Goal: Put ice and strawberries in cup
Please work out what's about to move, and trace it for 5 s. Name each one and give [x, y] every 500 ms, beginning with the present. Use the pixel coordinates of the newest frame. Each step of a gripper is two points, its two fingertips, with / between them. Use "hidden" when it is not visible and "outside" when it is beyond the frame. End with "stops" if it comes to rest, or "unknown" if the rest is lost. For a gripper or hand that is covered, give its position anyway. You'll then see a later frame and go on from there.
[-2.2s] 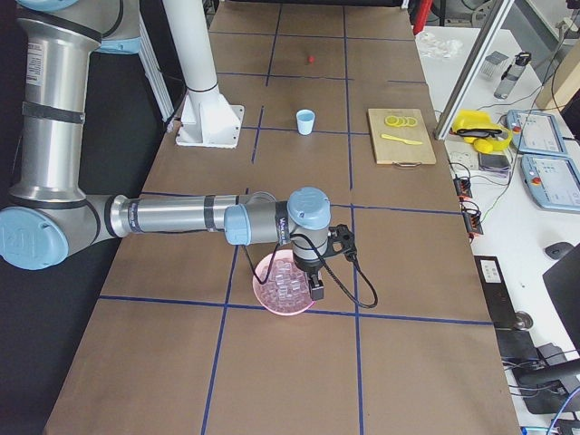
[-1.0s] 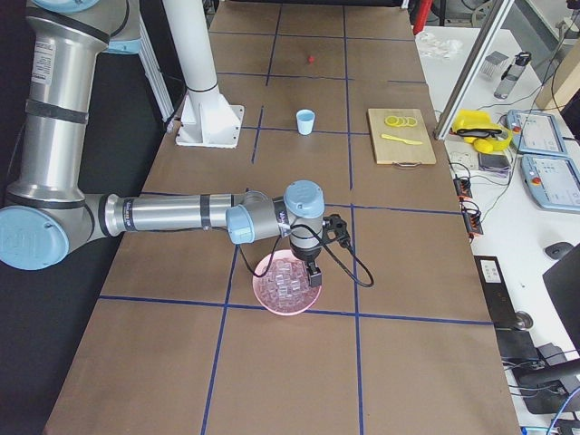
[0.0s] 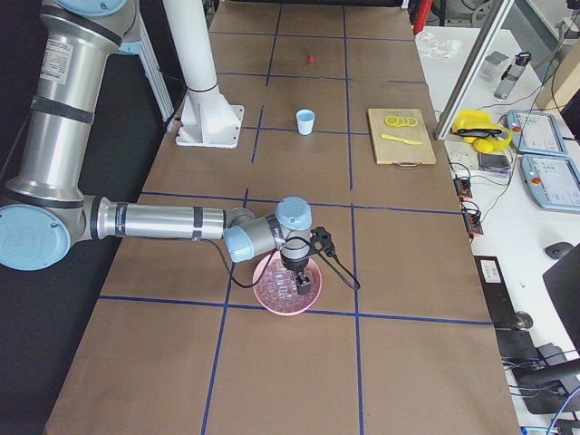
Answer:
clear ice cube: [299, 285] [299, 285] [300, 283] [301, 281] [320, 245] [321, 202] [319, 159] [314, 126] [308, 114] hidden hidden
left gripper: [303, 294]/[290, 276] [301, 290]/[295, 281] [302, 287]/[297, 280] [303, 284]/[299, 278] [322, 248]/[318, 242] [322, 204]/[320, 199] [320, 160]/[319, 156] [314, 127]/[314, 123] [307, 115]/[307, 111] stops

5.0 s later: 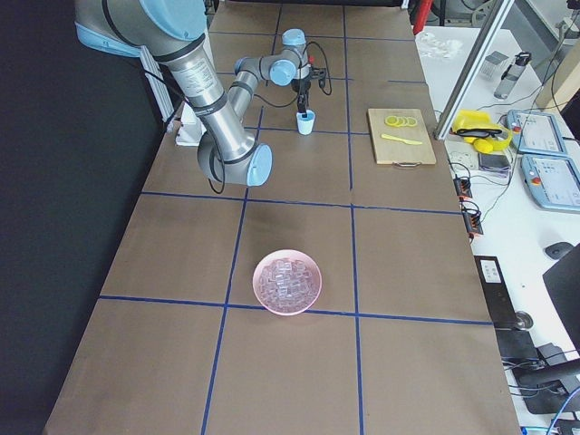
left gripper: [304, 117]/[303, 108] [313, 128]/[312, 118] [322, 141]/[320, 130] [317, 182]/[306, 168] [312, 223]/[291, 207] [303, 257]/[276, 239] [299, 267]/[274, 252] [294, 278]/[271, 264] [291, 282]/[271, 271] [288, 285]/[270, 276] [290, 275]/[275, 267]

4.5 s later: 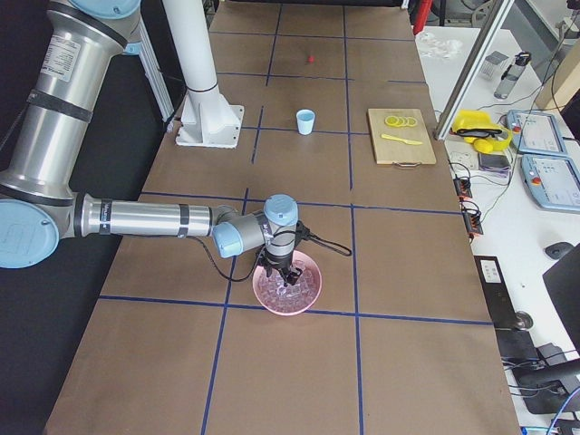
clear ice cube: [282, 282] [285, 271] [288, 260] [291, 249] [297, 211] [302, 172] [306, 145] [306, 129] [306, 114] hidden hidden
left gripper: [288, 285]/[270, 276] [290, 274]/[276, 267] [292, 263]/[281, 257] [294, 252]/[287, 247] [298, 213]/[294, 208] [303, 174]/[302, 169] [306, 146]/[306, 142] [306, 130]/[306, 126] [306, 115]/[306, 111] stops

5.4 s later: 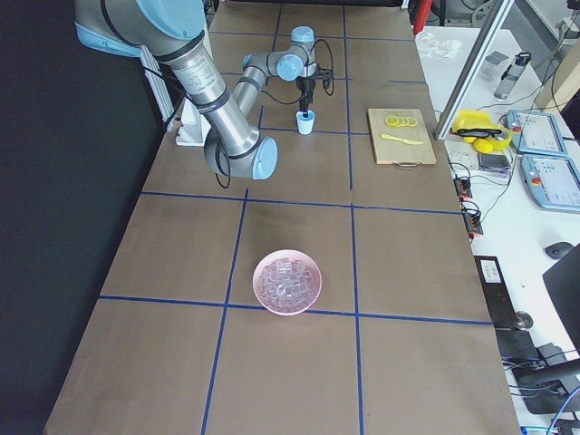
clear ice cube: [285, 292] [285, 292] [285, 292] [285, 292] [285, 292] [285, 292] [285, 292] [285, 292] [285, 291] [287, 283] [297, 246]
left gripper: [304, 116]/[305, 107] [315, 154]/[311, 142] [326, 193]/[317, 176] [325, 230]/[311, 210] [312, 262]/[296, 241] [301, 287]/[283, 268] [293, 299]/[277, 283] [289, 297]/[279, 286] [289, 295]/[281, 287] [290, 285]/[285, 280] [299, 248]/[296, 243]

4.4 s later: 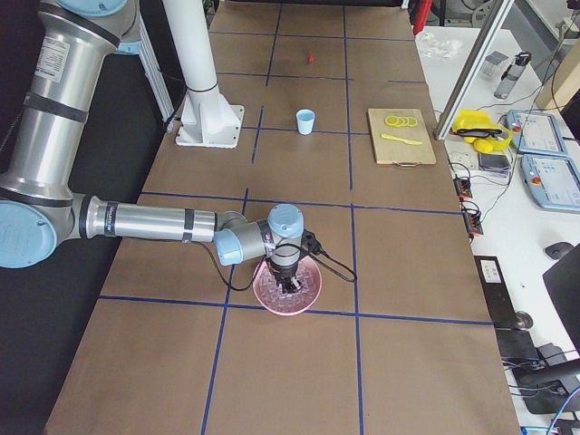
clear ice cube: [285, 290] [295, 253] [305, 217] [309, 176] [308, 131] [306, 111] [304, 107] hidden hidden hidden hidden
left gripper: [288, 293]/[283, 287] [297, 256]/[294, 251] [306, 219]/[305, 214] [310, 178]/[309, 173] [308, 132]/[308, 129] [306, 111]/[306, 108] [304, 108]/[304, 104] [303, 110]/[303, 104] [301, 113]/[302, 103] [312, 119]/[312, 109] [318, 143]/[316, 132]

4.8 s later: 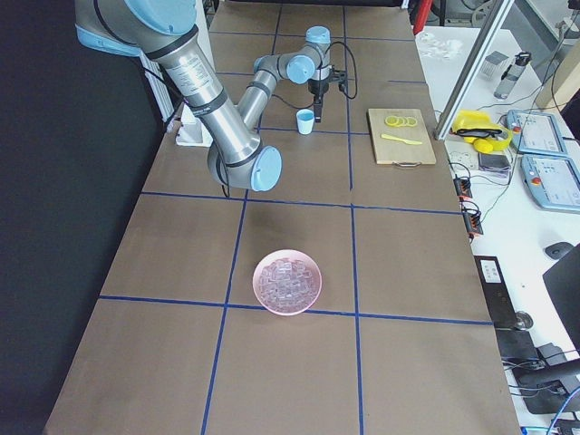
left gripper: [318, 123]/[318, 113] [318, 177]/[312, 163] [317, 230]/[307, 213] [317, 284]/[301, 263] [308, 298]/[298, 277] [304, 304]/[296, 283] stops
right gripper: outside outside outside outside [323, 24]/[324, 18] [317, 35]/[319, 28] [309, 53]/[310, 45] [309, 58]/[310, 52] [309, 63]/[310, 57] stops

